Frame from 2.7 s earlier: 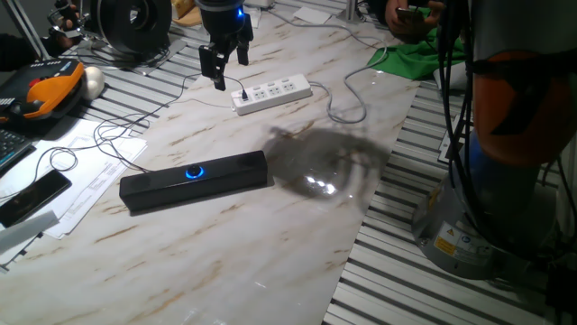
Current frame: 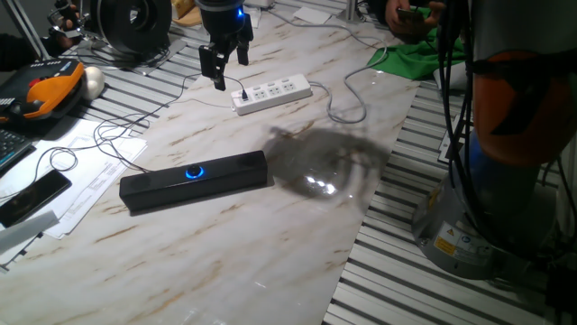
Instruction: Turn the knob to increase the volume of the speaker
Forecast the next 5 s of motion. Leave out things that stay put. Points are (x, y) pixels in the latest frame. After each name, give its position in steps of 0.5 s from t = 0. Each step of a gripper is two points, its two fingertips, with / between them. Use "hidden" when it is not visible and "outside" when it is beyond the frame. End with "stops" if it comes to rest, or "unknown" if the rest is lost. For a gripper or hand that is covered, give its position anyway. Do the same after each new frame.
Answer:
gripper: (222, 86)/(244, 64) (222, 86)/(244, 64) (222, 86)/(244, 64) (230, 87)/(240, 70) (235, 83)/(238, 75) stops

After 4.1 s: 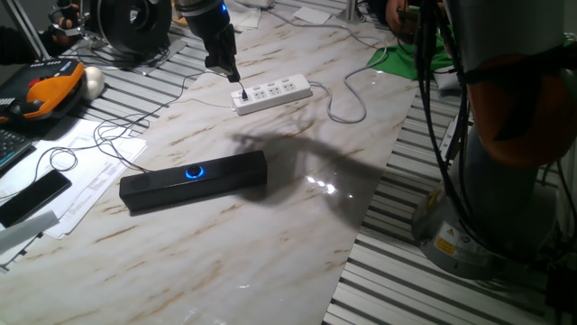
gripper: (236, 78)/(236, 78) (236, 78)/(236, 78) (236, 78)/(236, 78) (236, 78)/(236, 78) (236, 79)/(236, 79) (236, 79)/(236, 79) (235, 79)/(236, 78) (226, 94)/(231, 86) (216, 128)/(222, 119) (212, 139)/(218, 129) (212, 138)/(218, 130)

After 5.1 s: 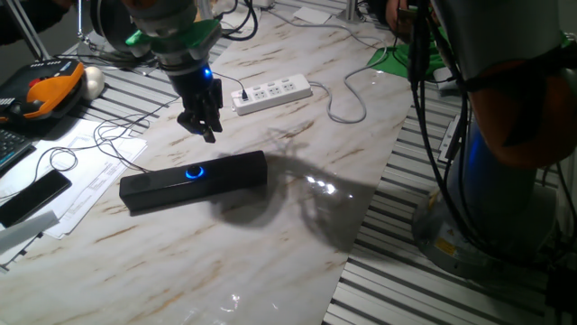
gripper: (212, 139)/(218, 130) (206, 143)/(212, 133) (189, 155)/(200, 140) (186, 167)/(197, 152) (185, 171)/(195, 156) (187, 173)/(197, 158) (189, 175)/(199, 160) (190, 175)/(199, 161) stops

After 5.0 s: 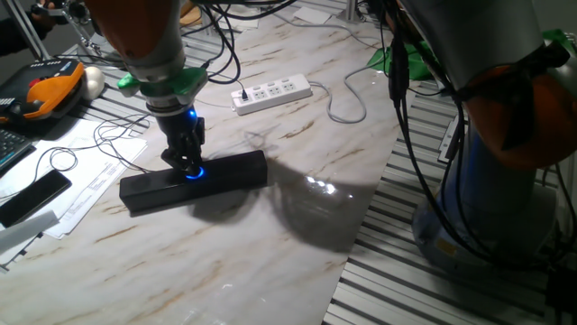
gripper: (192, 173)/(198, 165) (192, 172)/(199, 164) (191, 171)/(200, 164) (191, 171)/(200, 164) (190, 170)/(201, 164) (190, 171)/(201, 166) (190, 172)/(200, 169) (192, 174)/(201, 171) (184, 173)/(202, 168) stops

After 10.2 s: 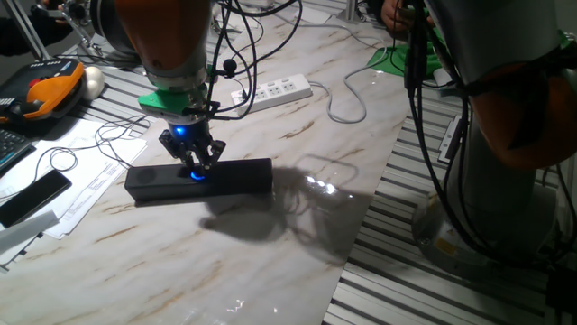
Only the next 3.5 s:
gripper: (190, 171)/(201, 173) (189, 171)/(201, 174) (187, 169)/(201, 173) (177, 162)/(203, 166) (170, 152)/(201, 152) (174, 151)/(192, 149) (181, 143)/(183, 143) (182, 141)/(182, 141)

